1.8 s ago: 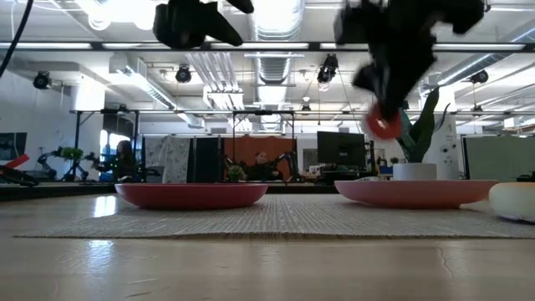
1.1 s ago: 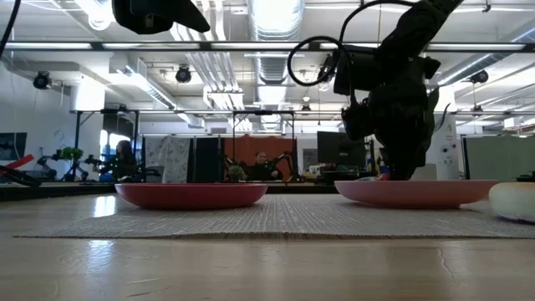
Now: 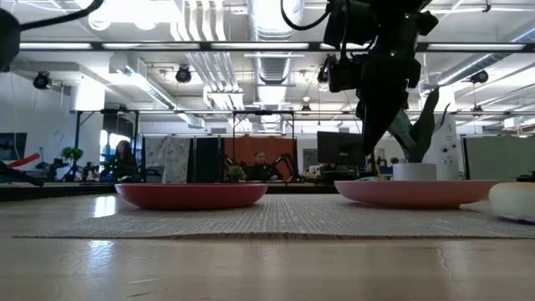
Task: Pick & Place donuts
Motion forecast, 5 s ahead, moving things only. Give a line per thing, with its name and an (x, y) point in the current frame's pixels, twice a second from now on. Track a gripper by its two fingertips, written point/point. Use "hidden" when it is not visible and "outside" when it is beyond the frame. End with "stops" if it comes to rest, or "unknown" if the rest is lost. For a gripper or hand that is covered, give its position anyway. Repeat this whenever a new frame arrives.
pink frosted donut: hidden hidden hidden (23, 115) (166, 170) (163, 189) stops
pale pink donut with dark stripes: (528, 202) (528, 202) (528, 202) (528, 202) (528, 202) (528, 202) (528, 202) (528, 202) (505, 179) (460, 132) (333, 23)
robot's left gripper: outside outside outside (23, 83)/(23, 82) (168, 156)/(169, 155) (144, 141)/(154, 134) (165, 89)/(172, 76) (163, 94)/(171, 82) (166, 95)/(174, 83) (168, 91)/(176, 78) (202, 28)/(210, 11)
robot's right gripper: (368, 149)/(366, 153) (373, 151)/(371, 155) (372, 151)/(371, 156) (360, 124)/(358, 131) (375, 99)/(374, 109) (426, 100)/(416, 112) outside outside outside (484, 117)/(484, 117) outside

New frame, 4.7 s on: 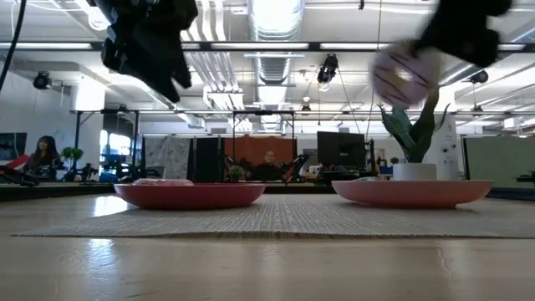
pale pink donut with dark stripes: (406, 74) (309, 15) (261, 8) (239, 4) (233, 1) (231, 1) (228, 29) (220, 93) (218, 148) (227, 183) (223, 188)
robot's left gripper: (180, 77)/(188, 62) outside outside outside outside outside outside (207, 111)/(208, 111) (213, 163)/(217, 163) (200, 125)/(210, 119) (196, 47)/(202, 29)
robot's right gripper: (411, 59)/(411, 59) (316, 22)/(316, 22) outside/(267, 1) outside outside outside (246, 9)/(249, 21) outside/(314, 11) outside/(316, 18) (378, 22)/(380, 46) outside

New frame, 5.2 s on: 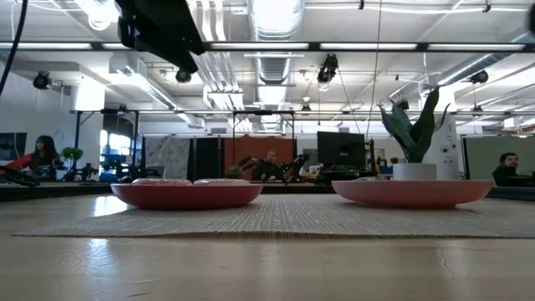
tan donut with chocolate icing: hidden hidden hidden (436, 89) (334, 28) (276, 1) (263, 3) (258, 7) (248, 24) (218, 96) (188, 168)
robot's left gripper: (194, 46)/(199, 27) (192, 53)/(197, 35) (192, 54)/(197, 35) (213, 20)/outside outside (239, 0)/outside (239, 3)/outside outside (233, 20)/(234, 20) (177, 107)/(176, 107) (177, 161)/(176, 162)
robot's right gripper: outside outside outside (361, 11)/(361, 11) (320, 8)/(320, 8) outside outside outside outside/(318, 14) outside/(363, 16) (345, 17)/(354, 35)

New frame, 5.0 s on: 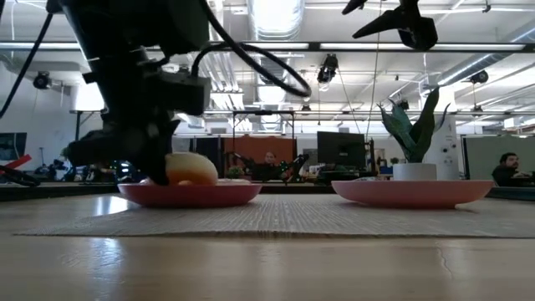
robot's left gripper: (177, 161)/(177, 162) (182, 147)/(176, 154) (172, 76)/(165, 70) outside outside (141, 34)/(127, 8) (131, 17)/outside (114, 22)/outside (122, 58)/(105, 45) (123, 65)/(106, 50) (123, 65)/(106, 50)
robot's right gripper: (345, 17)/(354, 36) (345, 14)/(353, 33) outside/(357, 16) outside (415, 6)/(410, 28) (432, 102)/(430, 118) (429, 98)/(428, 113) (429, 98)/(428, 113) (429, 99)/(428, 113) (429, 99)/(428, 113) (434, 93)/(431, 108)

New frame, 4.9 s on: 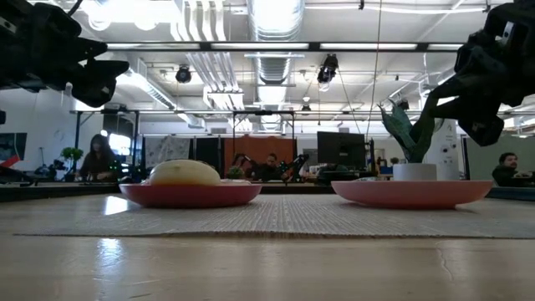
robot's right gripper: (430, 99)/(428, 113) (437, 75)/(428, 85) (454, 55)/(439, 62) stops

